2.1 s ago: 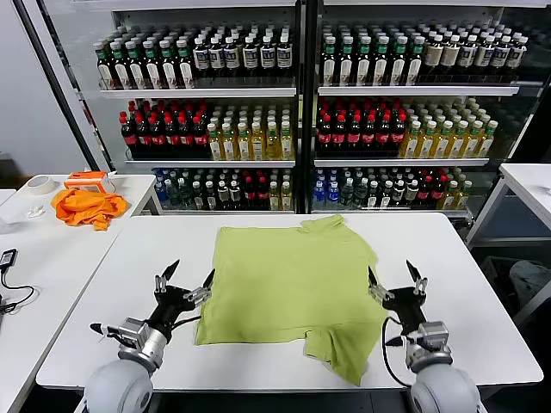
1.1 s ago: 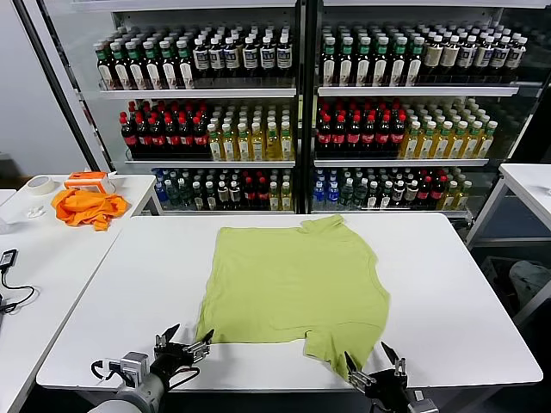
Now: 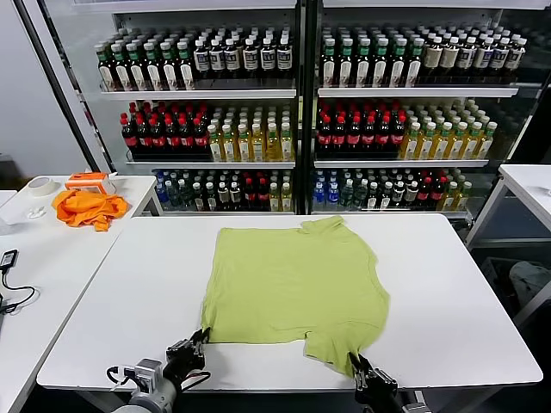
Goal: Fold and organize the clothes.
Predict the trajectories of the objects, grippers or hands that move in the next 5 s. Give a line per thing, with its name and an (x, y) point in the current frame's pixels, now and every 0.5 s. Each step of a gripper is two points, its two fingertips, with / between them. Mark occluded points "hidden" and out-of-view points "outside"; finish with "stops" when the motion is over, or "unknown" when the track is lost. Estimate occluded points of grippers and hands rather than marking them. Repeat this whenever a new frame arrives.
light green T-shirt: (296, 289) (295, 294) (293, 310) (293, 298) (293, 289) (294, 288) (294, 287) (294, 287) (294, 287) (294, 290) (291, 306)
robot's left gripper: (205, 335)/(208, 336) (203, 335)/(204, 335) (191, 343)/(193, 343) (191, 316)/(193, 316) (200, 290)/(202, 290) (212, 283)/(213, 283) (198, 281)/(211, 282) (185, 294)/(214, 297) (195, 308)/(211, 311) (204, 315)/(206, 315) (198, 330)/(200, 331)
robot's right gripper: (355, 354)/(352, 355) (363, 354)/(360, 354) (367, 359)/(364, 359) (365, 325)/(362, 326) (367, 309)/(364, 309) (368, 303)/(365, 303) (384, 304)/(361, 305) (392, 318)/(361, 320) (380, 323)/(368, 324) (375, 330)/(373, 330) (374, 352)/(372, 352)

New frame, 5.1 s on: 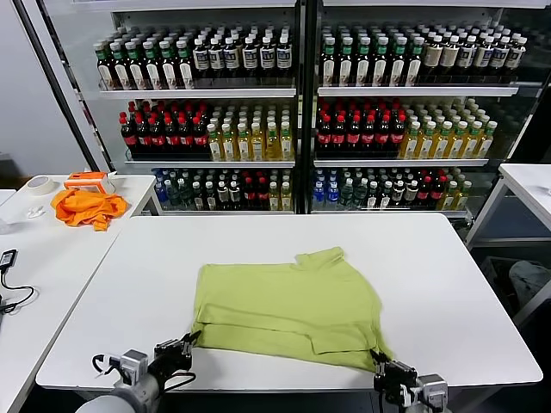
light green T-shirt: (290, 310) (288, 316) (288, 317) (288, 317) (288, 317) (288, 317) (287, 318) (287, 319) (286, 321) (287, 326) (289, 330)
robot's left gripper: (195, 334)/(197, 334) (179, 323)/(192, 327) (178, 286)/(207, 292) (186, 267)/(213, 273) (185, 266)/(211, 271) (191, 270)/(208, 274) (203, 271)/(205, 271) (200, 267)/(201, 267) (198, 283)/(199, 283) (197, 292)/(198, 293) (197, 297)/(199, 298)
robot's right gripper: (375, 354)/(372, 355) (395, 328)/(372, 332) (383, 266)/(350, 268) (356, 249)/(328, 249) (347, 254)/(319, 254) (339, 254)/(325, 253) (336, 251)/(334, 251) (344, 249)/(342, 250) (354, 278)/(352, 278) (358, 293)/(356, 293) (359, 302)/(357, 303)

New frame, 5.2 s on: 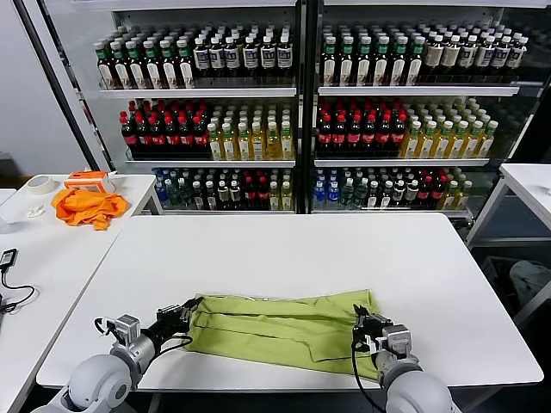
light green T-shirt: (289, 332) (289, 332) (289, 332) (289, 332) (289, 332) (288, 332) (213, 324) (219, 323) (225, 322) (232, 321) (232, 322)
robot's left gripper: (199, 298)/(200, 299) (195, 297)/(202, 299) (185, 299)/(211, 303) (180, 310)/(211, 309) (195, 316)/(211, 315) (201, 314)/(203, 314) (123, 295)/(125, 296) (139, 286)/(142, 286) (203, 290)/(206, 290) (237, 290)/(239, 291) (253, 292)/(255, 292)
robot's right gripper: (358, 307)/(356, 307) (369, 309)/(359, 310) (398, 303)/(365, 306) (407, 303)/(370, 306) (408, 304)/(370, 307) (405, 299)/(367, 302) (402, 292)/(364, 295) (406, 294)/(368, 297) (410, 297)/(372, 300) stops

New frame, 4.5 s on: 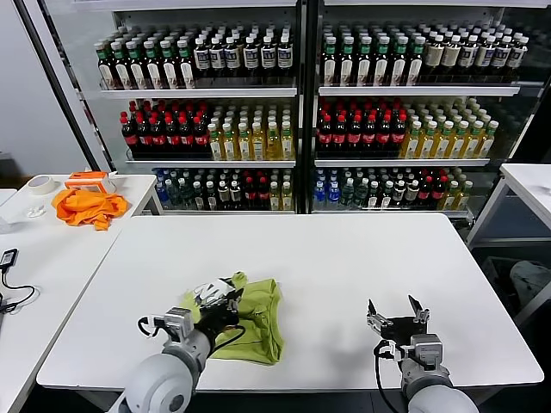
light green T-shirt: (232, 321) (232, 322) (232, 323) (232, 323) (232, 323) (231, 323) (224, 321) (215, 315) (205, 309) (211, 307) (238, 311)
robot's left gripper: (237, 290)/(239, 291) (253, 292)/(255, 292) (249, 283)/(267, 283) (180, 293)/(212, 294) (169, 308)/(201, 309) (186, 317)/(202, 317) (181, 309)/(184, 309) (85, 270)/(88, 270) (171, 282)/(174, 282) (240, 285)/(242, 285) (266, 278)/(274, 279)
robot's right gripper: (410, 297)/(372, 300) (410, 297)/(371, 300) (408, 292)/(370, 295) (405, 288)/(367, 291) (406, 287)/(368, 290) (406, 289)/(368, 291) (410, 288)/(371, 290) (407, 286)/(369, 289) (407, 288)/(368, 290) (407, 285)/(368, 288) (404, 277)/(366, 281)

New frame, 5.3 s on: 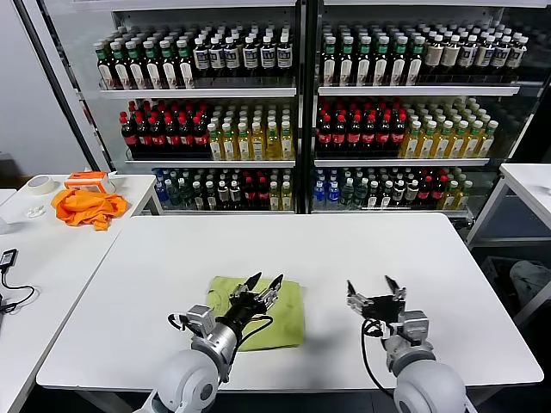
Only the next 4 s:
light green T-shirt: (254, 314) (254, 314) (254, 314) (253, 314) (279, 305) (302, 301) (309, 300) stops
robot's left gripper: (263, 275)/(281, 276) (224, 271)/(256, 276) (214, 277)/(247, 283) (215, 281)/(247, 287) (203, 273)/(235, 279) (196, 270)/(229, 277) (193, 260)/(226, 269) (200, 254)/(232, 264) (198, 246)/(231, 258)
robot's right gripper: (388, 277)/(351, 281) (332, 304)/(300, 308) (309, 313)/(285, 315) (293, 314)/(287, 314) (315, 287)/(312, 287) (347, 285)/(345, 285) (367, 284)/(351, 285) (409, 258)/(375, 262) (416, 252)/(382, 258)

